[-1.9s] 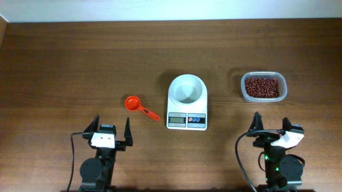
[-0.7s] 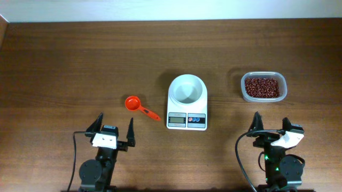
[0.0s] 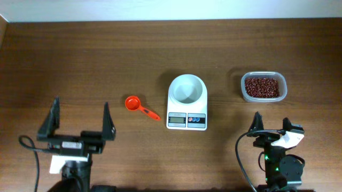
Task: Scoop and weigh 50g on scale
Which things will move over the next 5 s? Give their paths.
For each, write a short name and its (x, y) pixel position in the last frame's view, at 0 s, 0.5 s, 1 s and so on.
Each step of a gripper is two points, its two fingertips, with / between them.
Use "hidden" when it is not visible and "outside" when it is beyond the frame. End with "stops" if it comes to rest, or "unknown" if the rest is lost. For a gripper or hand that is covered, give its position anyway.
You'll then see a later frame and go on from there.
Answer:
orange measuring scoop: (141, 107) (141, 107) (141, 107) (141, 107) (141, 107) (141, 107) (141, 112) (141, 117) (141, 122) (141, 122) (147, 124)
robot's left gripper: (60, 98)/(106, 102) (93, 61)/(127, 73) (116, 115)/(139, 109) (122, 113)/(132, 105) (123, 112)/(132, 104) (123, 110)/(130, 104) (123, 111)/(129, 105) (127, 109)/(127, 109) (127, 125)/(127, 125) (127, 127)/(127, 127) (130, 129)/(130, 129)
robot's right gripper: (258, 114)/(285, 119) (258, 114)/(285, 119) (258, 114)/(285, 119) (258, 114)/(285, 119) (258, 114)/(285, 119) (258, 114)/(285, 119) (258, 114)/(285, 119) (258, 114)/(285, 119) (258, 114)/(285, 119) (235, 121)/(251, 119) (219, 123)/(231, 125)

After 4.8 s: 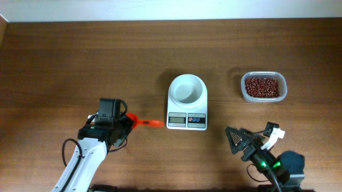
orange measuring scoop: (142, 122) (155, 128) (169, 135) (174, 136) (199, 137) (226, 120) (242, 112) (245, 111) (245, 111) (245, 111) (249, 110)
robot's left gripper: (127, 127)/(127, 127) (145, 135)/(145, 135) (156, 140)/(156, 140) (160, 139)/(160, 139) (147, 142)/(160, 126) (175, 126)/(175, 126) (192, 118)/(192, 118) (192, 118)/(192, 118) (192, 119)/(192, 119) (175, 125)/(175, 125) (145, 111)/(165, 131)
robot's right gripper: (228, 128)/(241, 128) (180, 134)/(190, 133) (170, 136)/(180, 135) (175, 136)/(176, 136) (199, 143)/(199, 143) (230, 126)/(230, 126) (245, 119)/(245, 119) (245, 119)/(245, 120) (245, 119)/(245, 120) (245, 120)/(245, 120) (249, 119)/(249, 119)

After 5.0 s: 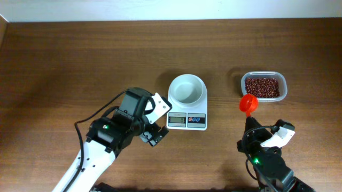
orange measuring scoop: (249, 110) (242, 117) hidden (248, 110) (250, 108) (259, 101) (265, 96) (270, 92) (275, 91) (274, 90) (270, 89)
robot's left gripper: (145, 111)/(165, 131) (139, 107)/(158, 128) (138, 107)/(157, 127) stops
robot's right gripper: (249, 119)/(249, 119) (253, 128)/(253, 128) (249, 111)/(249, 111) (248, 110)/(248, 110) (248, 110)/(248, 110) (264, 93)/(264, 93) (269, 89)/(269, 89) (267, 94)/(267, 94) (277, 94)/(277, 94) (276, 93)/(276, 93) (273, 92)/(273, 92)

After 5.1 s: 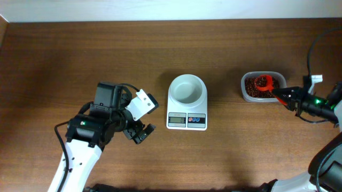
orange measuring scoop: (269, 89) (239, 87) (210, 86) (202, 84) (202, 83) (203, 83) (203, 85) (200, 85) (200, 85) (197, 84) hidden
robot's right gripper: (273, 92)/(273, 92) (234, 93)/(234, 93) (213, 92)/(213, 93) (207, 89)/(207, 89) (207, 87)/(207, 87) (208, 87)/(208, 87) (207, 89)/(207, 89) (206, 90)/(206, 90) (205, 87)/(205, 87) (203, 88)/(203, 88) (229, 89)/(229, 89)

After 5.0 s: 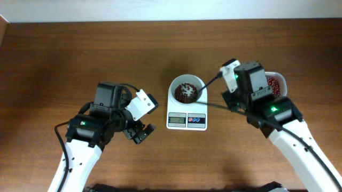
orange measuring scoop: hidden hidden (275, 95) (277, 92) (281, 88) (279, 82) (244, 64) (201, 73) (202, 81) (202, 80) (202, 76)
robot's right gripper: (231, 87)/(231, 87) (270, 90)/(270, 90) (265, 96)/(265, 96) (278, 96)/(278, 96) (285, 91)/(285, 91) (282, 86)/(282, 86) (248, 70)/(248, 70) (206, 78)/(206, 78) (208, 88)/(208, 88) (209, 83)/(209, 83) (209, 82)/(209, 82)

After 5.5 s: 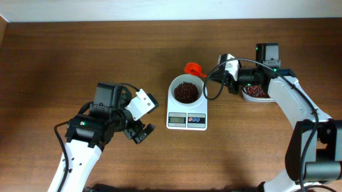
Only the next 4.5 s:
orange measuring scoop: (201, 73) (200, 74) (230, 61) (274, 91) (276, 90) (265, 91) (263, 90) (276, 93) stops
robot's right gripper: (209, 77)/(209, 77) (208, 79)/(208, 78) (236, 68)/(236, 67) (274, 96)/(275, 96) (276, 94)/(276, 94) (264, 95)/(264, 95) (262, 95)/(262, 95) (280, 97)/(280, 97) (280, 98)/(280, 98) (280, 92)/(280, 92)

